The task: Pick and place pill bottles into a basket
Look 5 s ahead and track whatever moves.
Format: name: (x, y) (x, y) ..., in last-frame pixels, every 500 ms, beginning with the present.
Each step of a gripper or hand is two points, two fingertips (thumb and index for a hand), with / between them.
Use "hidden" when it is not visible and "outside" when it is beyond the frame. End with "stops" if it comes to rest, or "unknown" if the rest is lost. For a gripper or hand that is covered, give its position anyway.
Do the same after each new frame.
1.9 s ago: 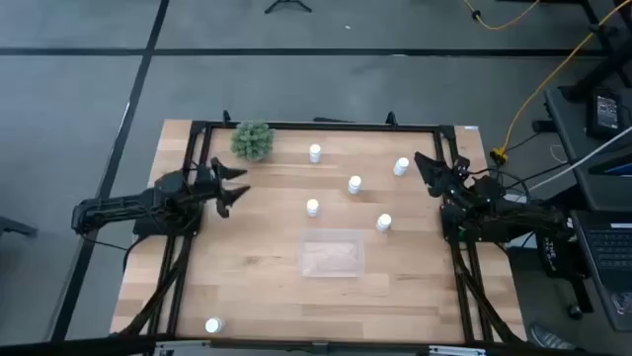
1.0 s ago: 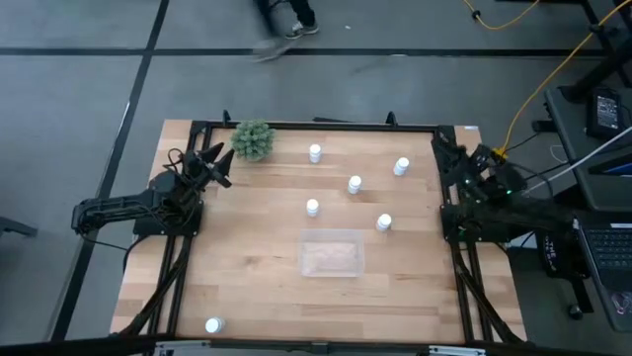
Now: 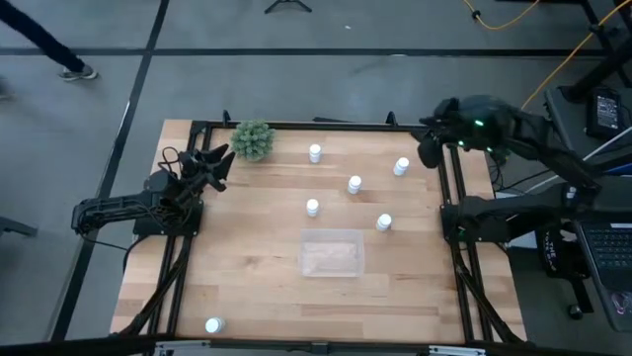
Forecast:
white pill bottle: (401, 166) (401, 166) (401, 166) (401, 166) (401, 166) (401, 166) hidden (369, 151) (357, 227) hidden hidden
robot's left gripper: (229, 146)/(235, 153) (237, 154)/(242, 163) (239, 156)/(244, 165) (237, 155)/(243, 163) (238, 155)/(243, 163) (238, 155)/(243, 163) (238, 155)/(243, 163) (239, 156)/(244, 165) (243, 164)/(248, 173) stops
robot's right gripper: (408, 135)/(418, 123) (410, 147)/(428, 128) (402, 150)/(418, 134) (399, 175)/(415, 161) (395, 172)/(410, 158) (394, 172)/(407, 160) (395, 168)/(401, 162) (372, 158)/(375, 150) (362, 233)/(364, 222) (350, 246)/(351, 235) (346, 251)/(346, 240)

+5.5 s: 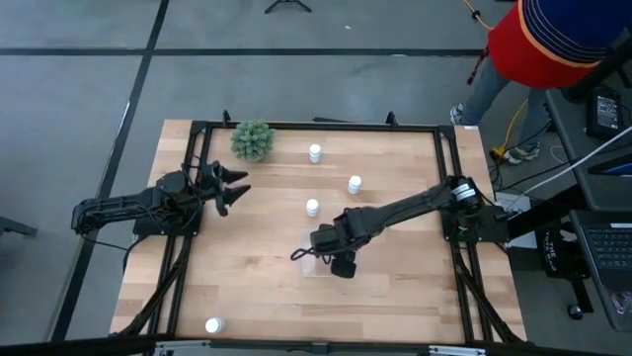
white pill bottle: hidden hidden hidden hidden (383, 222) (383, 222) (383, 222) (381, 215) (378, 208) (375, 201) (381, 181)
robot's right gripper: (344, 251)/(345, 242) (347, 252)/(350, 242) (347, 254)/(352, 240) (342, 236)/(349, 220) (390, 202)/(400, 186) (395, 227)/(402, 212) (379, 227)/(389, 209) (380, 230)/(389, 210) (383, 226)/(386, 218) (378, 203)/(382, 193) (385, 187)/(388, 177)

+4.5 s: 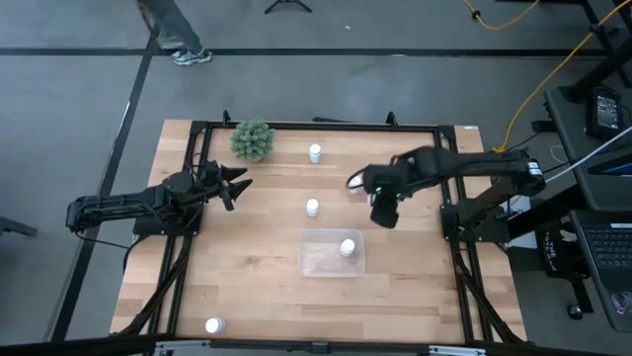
white pill bottle: (375, 201) (381, 181) (357, 207) (333, 226) hidden hidden hidden hidden hidden hidden (331, 248)
robot's left gripper: (248, 170)/(253, 180) (248, 170)/(253, 181) (248, 170)/(253, 181) (249, 173)/(254, 184) (252, 180)/(255, 192) (253, 184)/(255, 196) (253, 184)/(255, 197) (253, 184)/(255, 197) (253, 184)/(255, 197) (253, 180)/(256, 193) (251, 175)/(255, 186)
robot's right gripper: (378, 203)/(382, 193) (385, 187)/(388, 177) (362, 213)/(364, 202) (338, 231)/(339, 220) (327, 246)/(328, 235) (326, 249)/(327, 239) (330, 252)/(332, 242) (331, 255)/(334, 242) (331, 241)/(336, 220) (382, 150)/(396, 129) (368, 163)/(373, 145)

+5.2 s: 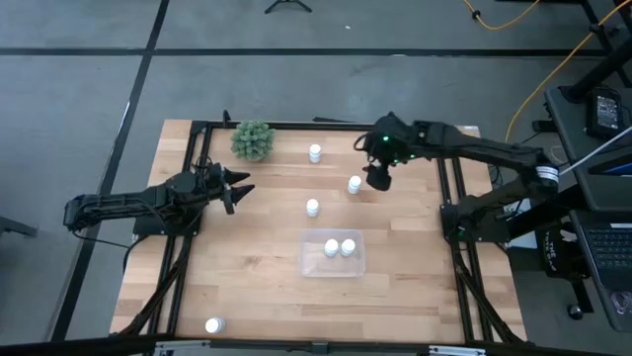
white pill bottle: (354, 184) (354, 184) (354, 184) (354, 184) (354, 184) hidden (330, 188) (317, 192) (319, 215) (310, 240) hidden
robot's left gripper: (251, 175)/(255, 186) (251, 176)/(255, 186) (251, 176)/(255, 186) (251, 176)/(255, 186) (251, 176)/(255, 186) (251, 175)/(255, 186) (251, 176)/(255, 187) (252, 180)/(256, 192) (253, 180)/(256, 192) (254, 183)/(256, 195) (254, 187)/(256, 199)
robot's right gripper: (363, 170)/(368, 153) (358, 182)/(362, 168) (352, 188)/(356, 174) (350, 190)/(354, 176) (352, 187)/(355, 179) (346, 190)/(348, 182) (324, 185)/(325, 175) (319, 199)/(320, 187) (321, 220)/(322, 209) (312, 245)/(313, 234) (311, 251)/(312, 241)

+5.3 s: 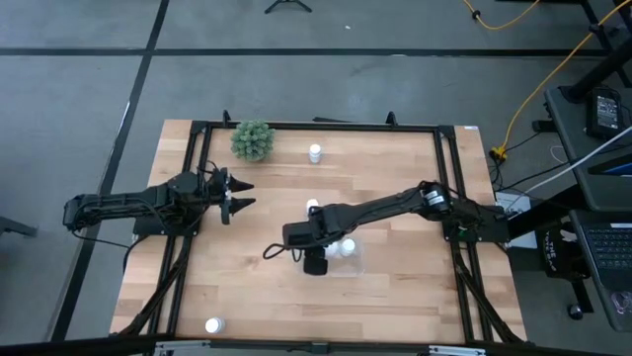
robot's right gripper: (311, 250)/(312, 240) (309, 251)/(310, 240) (308, 253)/(310, 239) (307, 253)/(310, 236) (318, 224)/(322, 206) (323, 179)/(326, 160) (329, 134)/(329, 117) (323, 109)/(324, 95) (316, 132)/(319, 120) (316, 144)/(320, 130) (313, 161)/(317, 145)

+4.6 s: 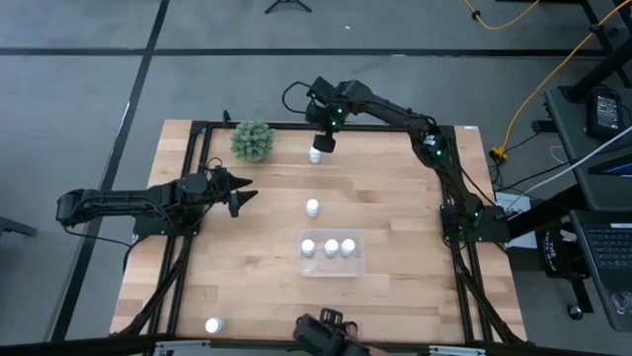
white pill bottle: (308, 248) (308, 248) (308, 248) (308, 248) (308, 248) (308, 248) (308, 248) (308, 248) (308, 248) (307, 254) (311, 261)
white pill bottle: (315, 153) (315, 153) hidden hidden hidden hidden (325, 167) hidden hidden hidden hidden
human hand: (346, 348)/(351, 327) (336, 349)/(341, 330) (333, 347)/(338, 327) (334, 347)/(338, 328) (334, 350)/(337, 336) outside outside outside outside outside outside
robot's left gripper: (253, 182)/(258, 192) (253, 183)/(258, 192) (253, 183)/(258, 192) (253, 183)/(258, 192) (253, 183)/(258, 192) (254, 184)/(258, 194) (255, 187)/(258, 198) (256, 192)/(258, 205) stops
robot's right gripper: (317, 148)/(321, 133) (313, 163)/(317, 147) (310, 161)/(314, 145) (312, 162)/(316, 148) (313, 159)/(315, 151) (321, 166)/(322, 158) (325, 168)/(326, 158) (330, 225)/(331, 211) (340, 270)/(342, 257) (347, 277)/(349, 265) (347, 275)/(349, 264)

